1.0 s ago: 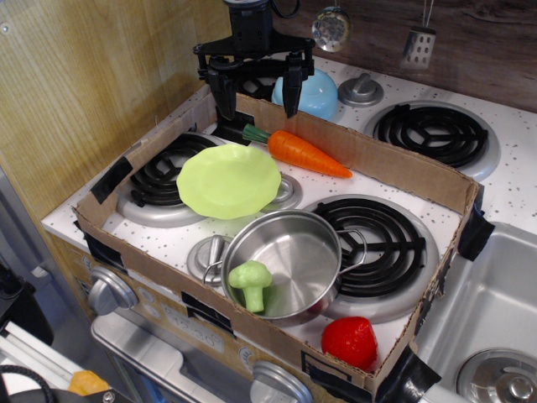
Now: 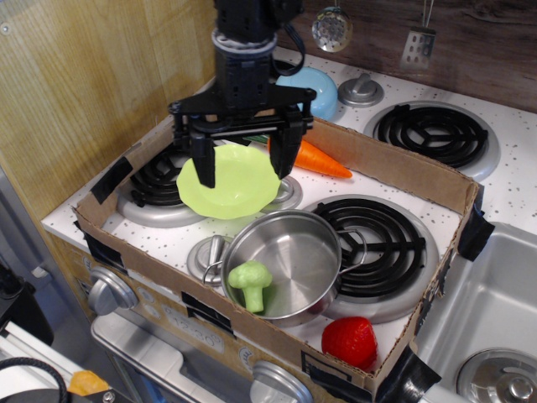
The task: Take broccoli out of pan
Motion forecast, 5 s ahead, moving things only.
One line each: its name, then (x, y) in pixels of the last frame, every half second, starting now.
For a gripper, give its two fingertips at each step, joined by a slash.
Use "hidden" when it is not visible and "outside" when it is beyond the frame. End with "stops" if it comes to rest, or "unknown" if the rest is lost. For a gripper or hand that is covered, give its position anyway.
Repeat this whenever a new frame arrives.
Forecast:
green toy broccoli: (251, 282) (251, 283) (254, 285) (256, 285) (263, 285) (271, 282) (276, 265) (295, 197) (360, 181) (377, 214) (368, 240)
black robot gripper: (208, 187)/(282, 179) (236, 251)/(308, 231) (234, 281)/(304, 259) (222, 285)/(292, 264) (235, 294)/(304, 271) (241, 300)/(308, 278) (248, 280)/(303, 264) (266, 209)/(321, 195) (332, 195)/(384, 180) (349, 221)/(401, 204) (331, 209)/(393, 190)

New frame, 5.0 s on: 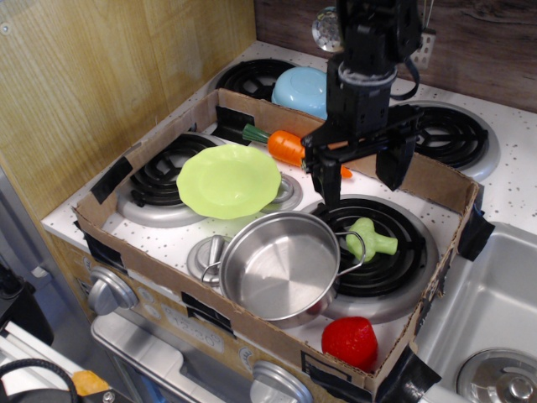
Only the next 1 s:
black robot gripper: (331, 209)/(393, 190) (330, 178)/(393, 163) (330, 171)/(394, 158)

